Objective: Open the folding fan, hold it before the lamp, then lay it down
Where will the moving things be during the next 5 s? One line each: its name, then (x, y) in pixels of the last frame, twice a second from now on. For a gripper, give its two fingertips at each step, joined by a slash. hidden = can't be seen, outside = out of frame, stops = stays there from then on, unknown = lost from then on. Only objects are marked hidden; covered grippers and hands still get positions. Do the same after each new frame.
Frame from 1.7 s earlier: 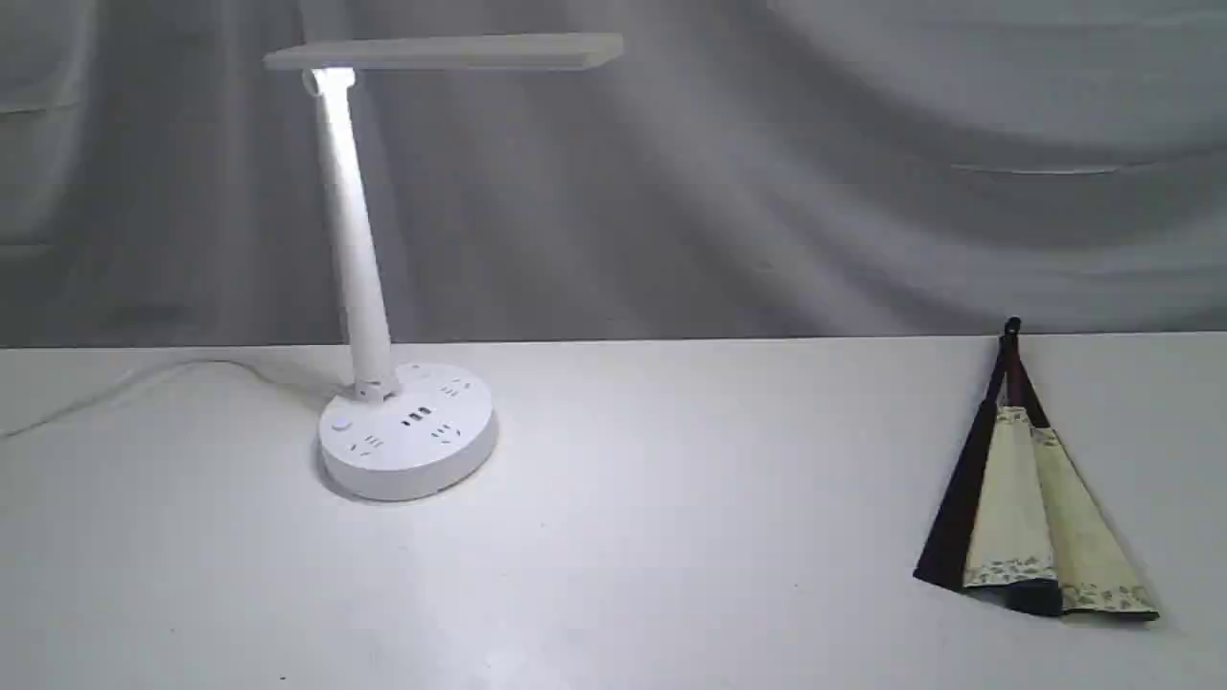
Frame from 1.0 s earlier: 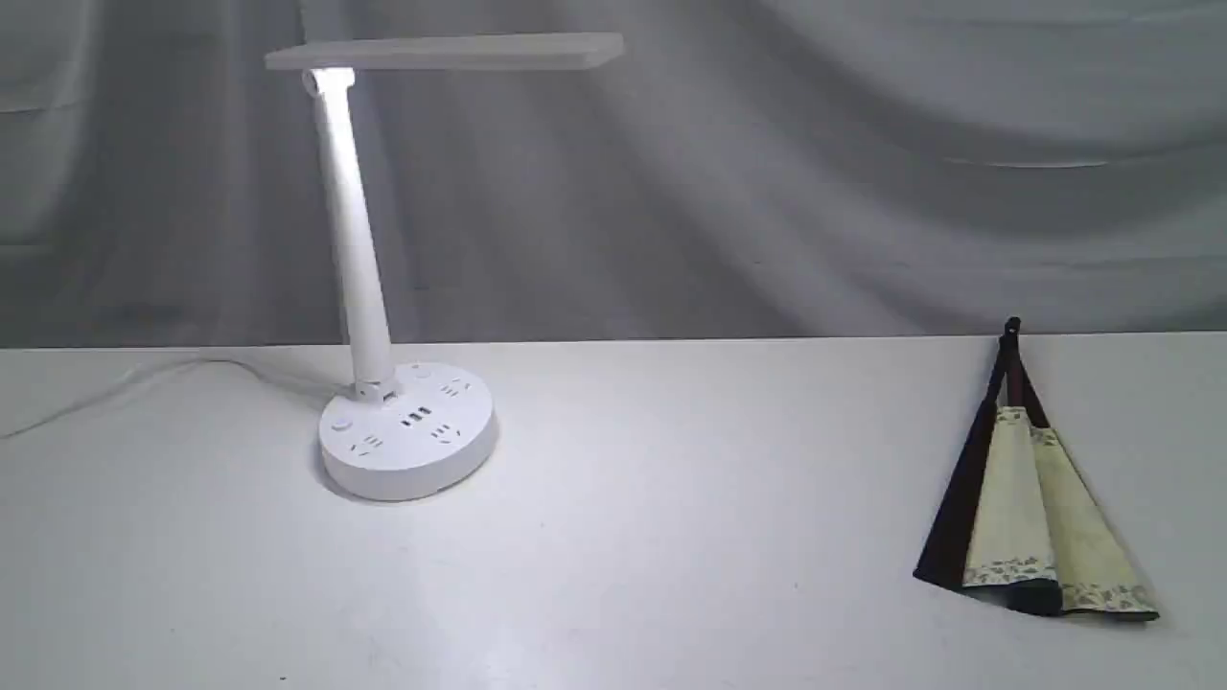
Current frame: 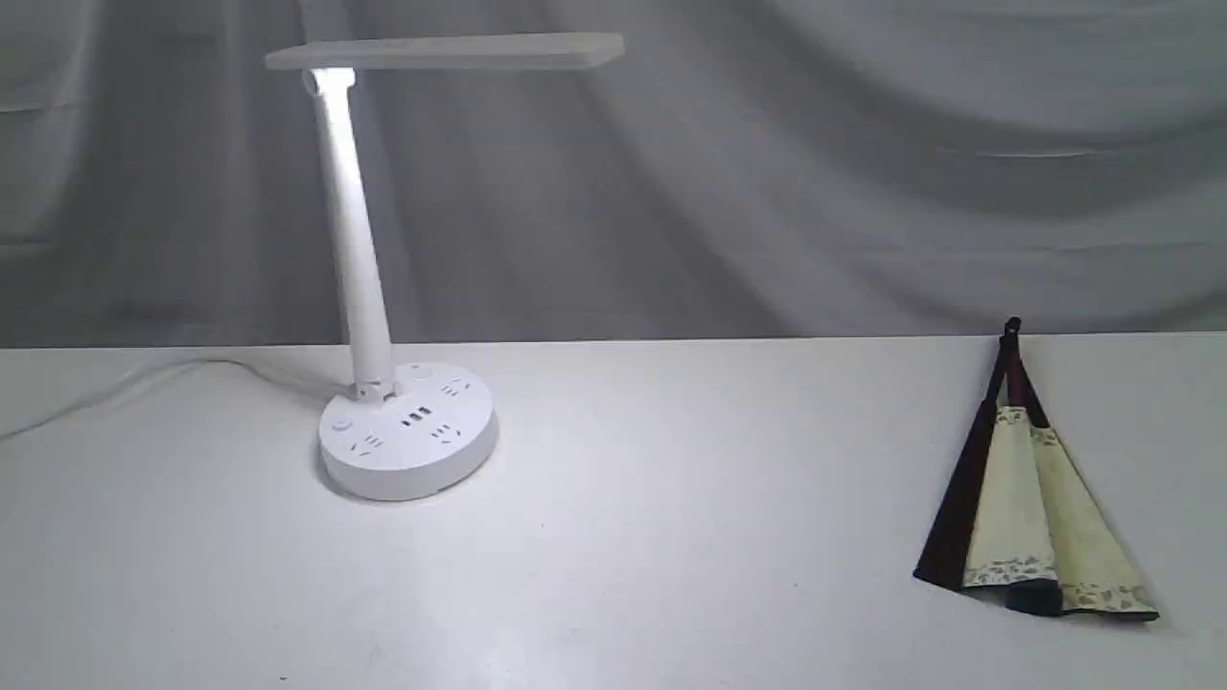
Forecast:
folding paper fan: (1026, 510) (1026, 510) (1026, 510) (1026, 510) (1026, 510) (1026, 510) (1026, 510) (1026, 510) (1012, 524) (989, 546) (966, 569)
robot's left gripper: outside outside outside outside outside/(36, 557) (62, 575)/(110, 572) (93, 596)/(139, 594) (103, 624)/(148, 620) (104, 611)/(149, 608) (104, 599)/(149, 596) (104, 599)/(149, 596)
robot's right gripper: outside outside outside outside (1093, 351)/(1201, 363) (1029, 455)/(1123, 464) (998, 499)/(1098, 510) (980, 514)/(1080, 521) (977, 553)/(1066, 550) (995, 607)/(1057, 573) (998, 684)/(1024, 631)

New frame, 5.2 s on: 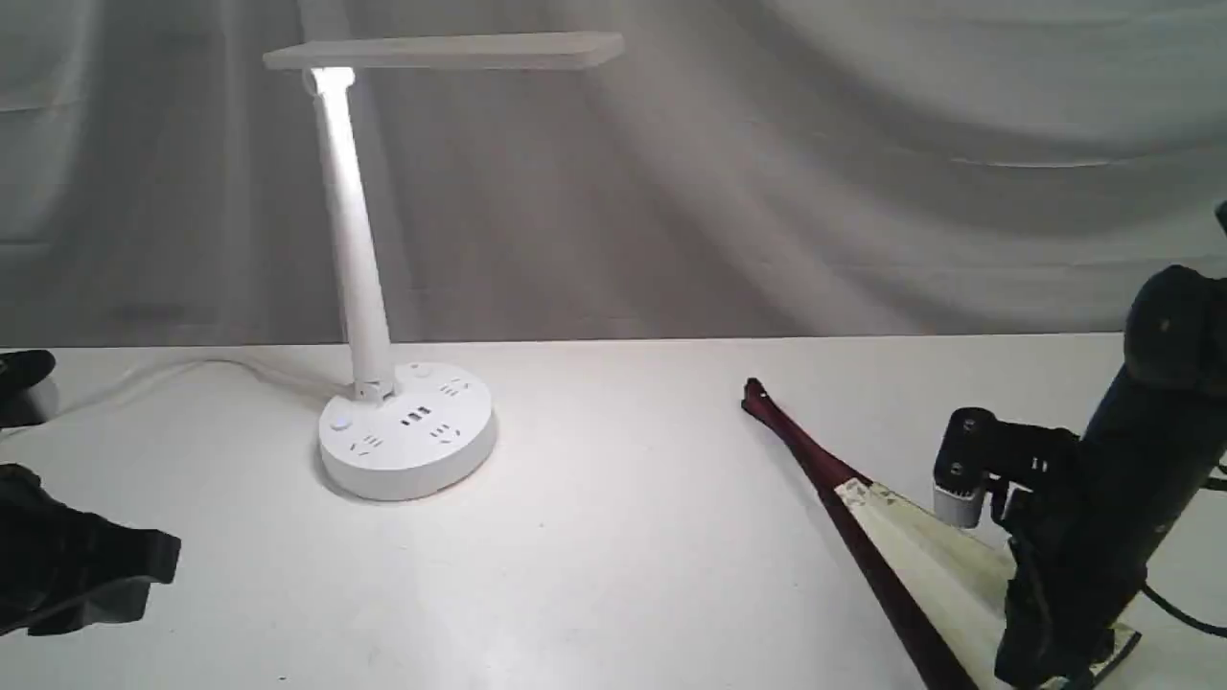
folding paper fan: (959, 577) (959, 577) (959, 577) (959, 577) (959, 577) (958, 579) (957, 582) (936, 602) (922, 613) stops
robot's left gripper: (104, 599)/(149, 595) (104, 597)/(149, 594) (104, 596)/(149, 593) (108, 595)/(153, 590) (108, 595)/(153, 590) (108, 595)/(153, 590) (108, 594)/(153, 589) (108, 594)/(153, 589) (111, 593)/(156, 588) (150, 579)/(192, 576) (159, 589)/(200, 588)
robot's right gripper: (1012, 682)/(1022, 618) (943, 582)/(998, 535) (835, 518)/(915, 511) (832, 520)/(910, 505) (838, 496)/(906, 499) (851, 516)/(916, 509) (867, 535)/(921, 514) (898, 642)/(911, 586) (872, 648)/(868, 586) (701, 614)/(730, 571) (657, 486)/(710, 521)

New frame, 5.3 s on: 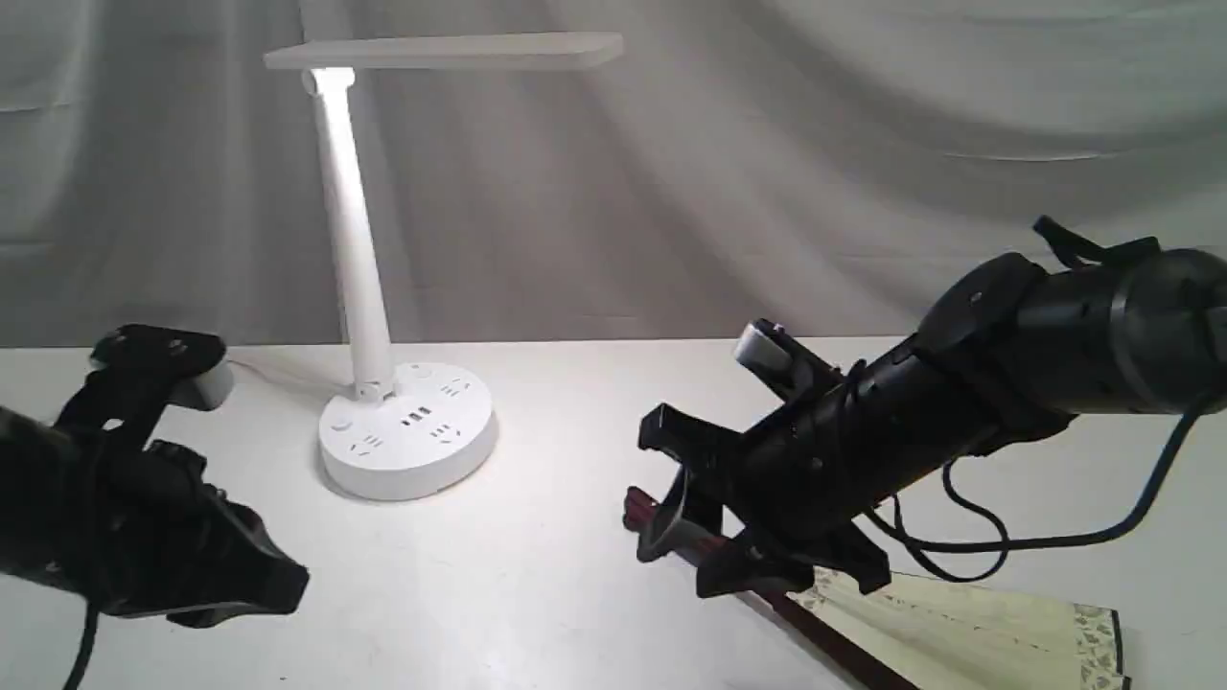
folding paper fan: (916, 617) (916, 617) (916, 617) (916, 617) (916, 617) (916, 617) (910, 622) (903, 627) (895, 632) (873, 615) (813, 526)
robot's left gripper: (265, 579)/(300, 590) (410, 503)/(458, 536) (600, 477)/(628, 532) (642, 439)/(673, 524) (678, 475)/(713, 560) (680, 478)/(716, 561) (661, 509)/(698, 589) (596, 553)/(646, 623) (628, 629)/outside (686, 625)/(763, 683) (650, 599)/(747, 601)
robot's right gripper: (640, 547)/(697, 582) (713, 540)/(776, 563) (891, 510)/(957, 537) (907, 517)/(973, 540) (908, 518)/(975, 540) (909, 520)/(975, 542) (909, 527)/(976, 550) (893, 517)/(959, 544) (887, 512)/(952, 540) (867, 505)/(931, 540) (861, 483)/(923, 521)

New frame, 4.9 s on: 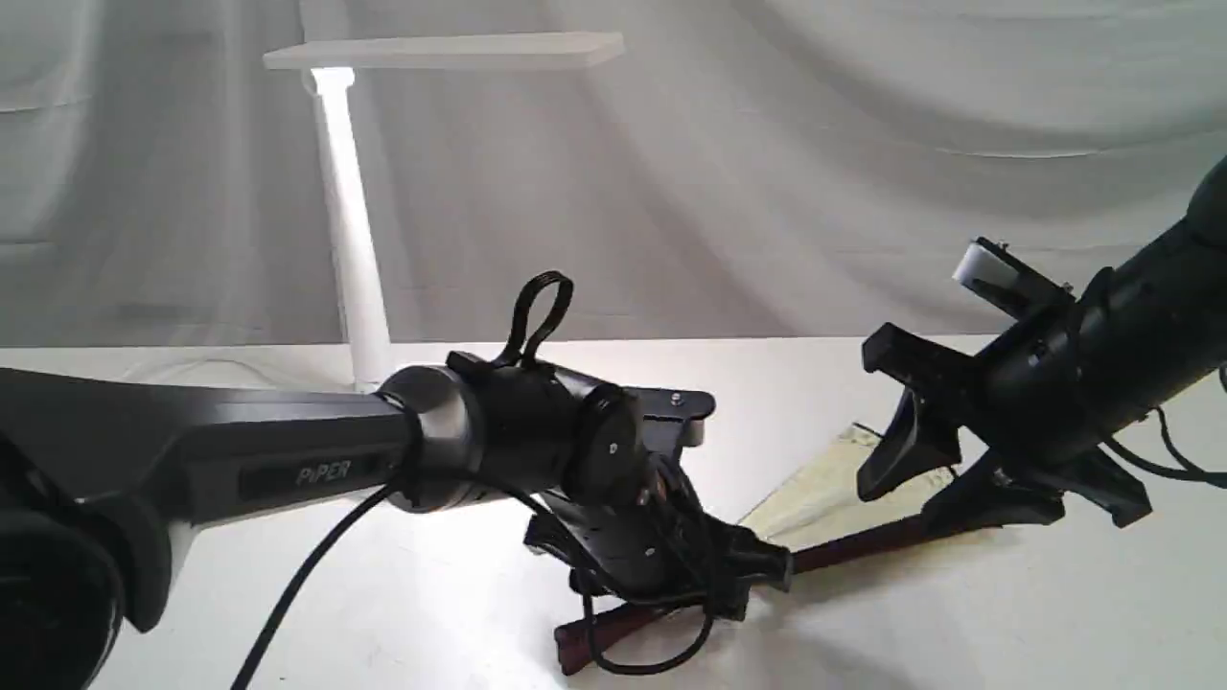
folding paper fan: (820, 531) (782, 509) (774, 504) (774, 504) (772, 502) (769, 498) (766, 496) (760, 492) (753, 483) (748, 463) (743, 441)
robot's left gripper: (650, 599)/(744, 617) (677, 605)/(767, 568) (622, 549)/(723, 555) (510, 568)/(611, 590) (497, 558)/(596, 581) (502, 553)/(600, 576) (540, 577)/(638, 595) (602, 584)/(698, 594) (581, 589)/(676, 609) (538, 557)/(628, 593) (509, 492)/(603, 531)
robot's right gripper: (861, 492)/(923, 529) (867, 440)/(926, 479) (844, 454)/(895, 502) (768, 483)/(813, 552) (720, 491)/(762, 561) (732, 516)/(780, 581) (728, 493)/(767, 560) (727, 471)/(761, 536) (743, 498)/(751, 511) (737, 468)/(740, 475) (748, 433)/(750, 440)

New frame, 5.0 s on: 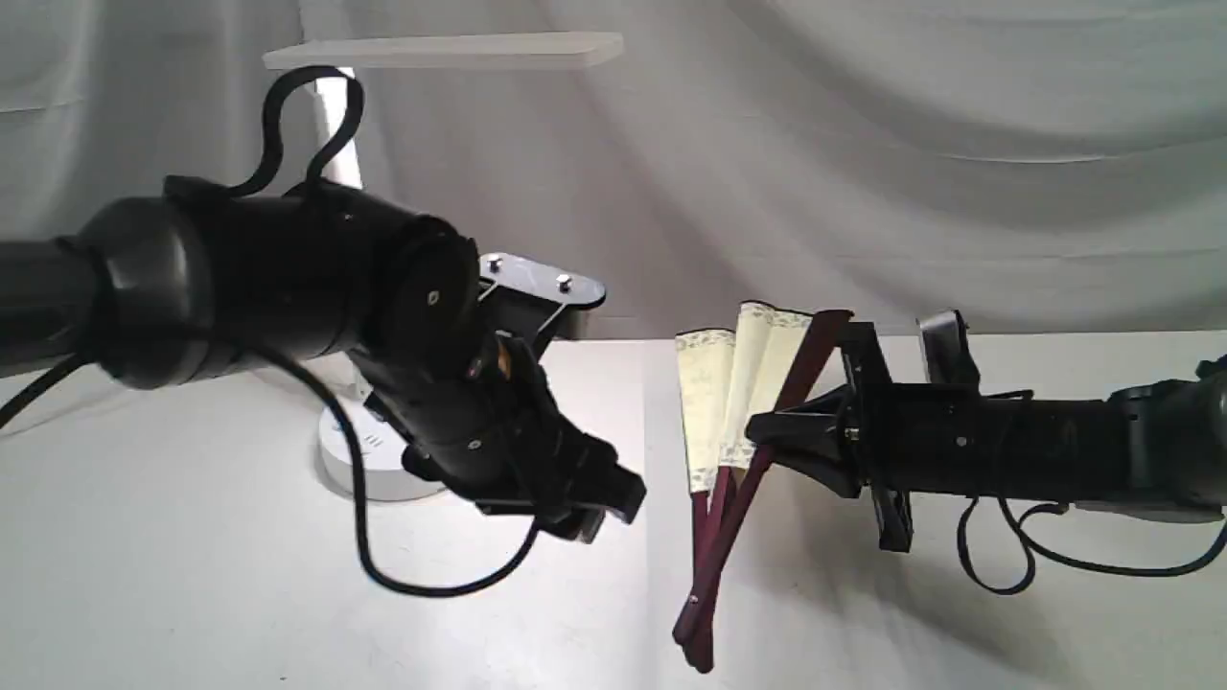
folding paper fan: (744, 441) (735, 436) (727, 430) (723, 429) (721, 431) (705, 430) (661, 420) (618, 411) (576, 425) (573, 433) (571, 451)
robot's left gripper: (514, 483)/(608, 522) (484, 461)/(583, 500) (482, 407)/(580, 458) (469, 419)/(529, 454) (445, 480)/(493, 465) (535, 455)/(546, 383) (575, 444)/(575, 366) (529, 443)/(526, 364) (538, 446)/(537, 369) (539, 408)/(539, 403) (539, 408)/(539, 406)
robot's right gripper: (748, 433)/(750, 440) (742, 428)/(744, 436) (739, 426)/(741, 433) (737, 423)/(738, 431) (735, 440)/(737, 447) (732, 441)/(734, 448) (648, 483)/(651, 490) (639, 439)/(642, 445) (593, 465)/(596, 472) (594, 471)/(598, 477) (587, 456)/(604, 489)

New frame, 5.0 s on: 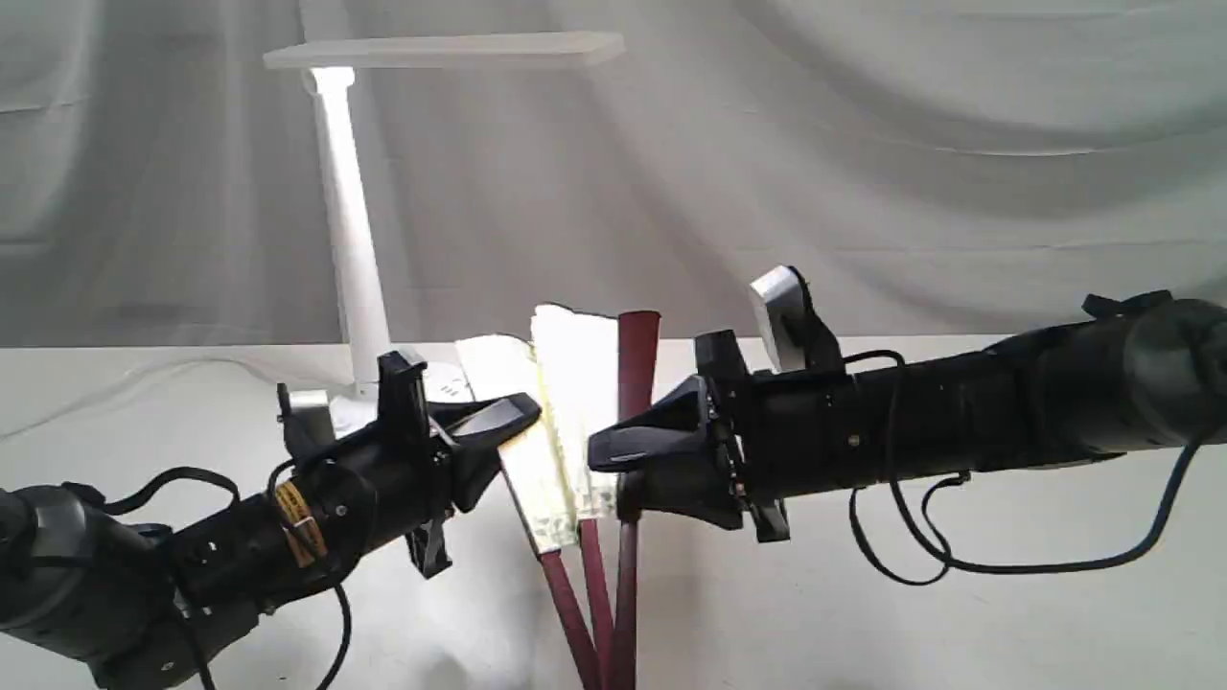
folding paper fan: (571, 452) (582, 456) (594, 460) (598, 460) (604, 447) (617, 432) (659, 429) (752, 440) (795, 419) (838, 397) (863, 381)
robot's left gripper: (540, 410)/(540, 407) (551, 425)/(551, 423) (554, 429)/(554, 427) (553, 426)/(553, 424) (545, 416)/(544, 415) (518, 412)/(518, 410) (506, 434)/(506, 432) (584, 420)/(584, 418) (593, 412)/(593, 409) (579, 404)/(579, 402) (589, 402)/(589, 399)
robot's right gripper: (586, 453)/(605, 490) (582, 389)/(604, 447) (580, 364)/(598, 411) (595, 387)/(597, 392) (606, 383)/(608, 388) (672, 355)/(673, 360) (759, 343)/(760, 348) (904, 389)/(903, 394) (1035, 400)/(1034, 405) (1139, 409)/(1138, 414) (1165, 402)/(1164, 408)

